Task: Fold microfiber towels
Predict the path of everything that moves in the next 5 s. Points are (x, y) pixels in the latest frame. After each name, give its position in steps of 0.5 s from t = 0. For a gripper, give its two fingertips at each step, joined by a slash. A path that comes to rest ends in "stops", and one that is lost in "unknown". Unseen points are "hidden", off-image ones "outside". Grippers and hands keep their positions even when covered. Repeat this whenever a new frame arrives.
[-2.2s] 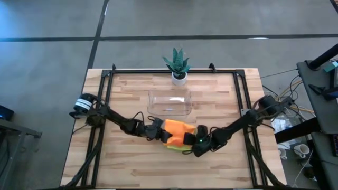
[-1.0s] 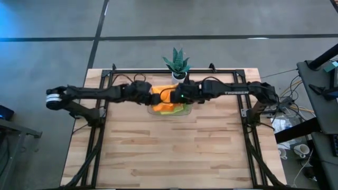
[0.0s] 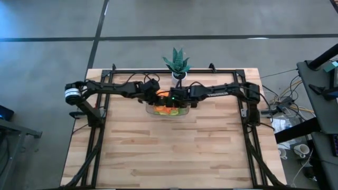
robot's left gripper: (161, 104)/(161, 104) (159, 103)/(159, 103) (157, 102)/(160, 103) (147, 99)/(151, 101) (136, 95)/(139, 99) (138, 97)/(139, 101) (138, 96)/(139, 101) (137, 94)/(139, 100) (137, 93)/(139, 98) (136, 90)/(138, 96) (126, 88)/(128, 95)
robot's right gripper: (176, 106)/(177, 106) (175, 104)/(180, 104) (179, 101)/(186, 100) (173, 103)/(177, 97) (157, 95)/(158, 91) (153, 97)/(153, 96) (165, 95)/(165, 95) (180, 97)/(180, 97) (180, 99)/(180, 99) (183, 113)/(182, 113) (173, 103)/(173, 102)

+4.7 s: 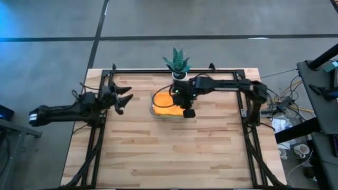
orange microfiber towel: (170, 103) (170, 103) (170, 103) (162, 101) (145, 96) (143, 94) stops
lime green microfiber towel: (171, 106) (171, 106) (171, 106) (162, 104) (146, 99) (144, 97) stops
clear plastic container: (172, 104) (172, 104) (172, 104) (163, 103) (146, 98) (144, 95) stops
robot's left gripper: (132, 88)/(134, 94) (124, 91)/(126, 98) (122, 88)/(124, 96) (123, 88)/(124, 96) (127, 91)/(129, 99) (128, 91)/(130, 99) (127, 97)/(127, 105) (130, 104)/(130, 107) (133, 110)/(133, 110) (135, 109)/(135, 109) (135, 108)/(135, 108)
robot's right gripper: (181, 109)/(181, 109) (176, 103)/(176, 102) (206, 108)/(206, 107) (184, 111)/(184, 111) (167, 100)/(167, 100) (166, 90)/(166, 90) (185, 105)/(185, 104) (210, 105)/(210, 105) (213, 114)/(213, 114) (214, 116)/(214, 115) (215, 117)/(215, 116)

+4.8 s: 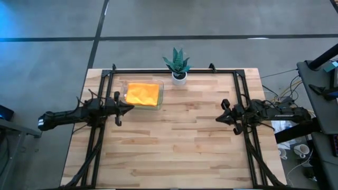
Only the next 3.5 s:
robot's right gripper: (215, 120)/(215, 120) (212, 114)/(212, 114) stops

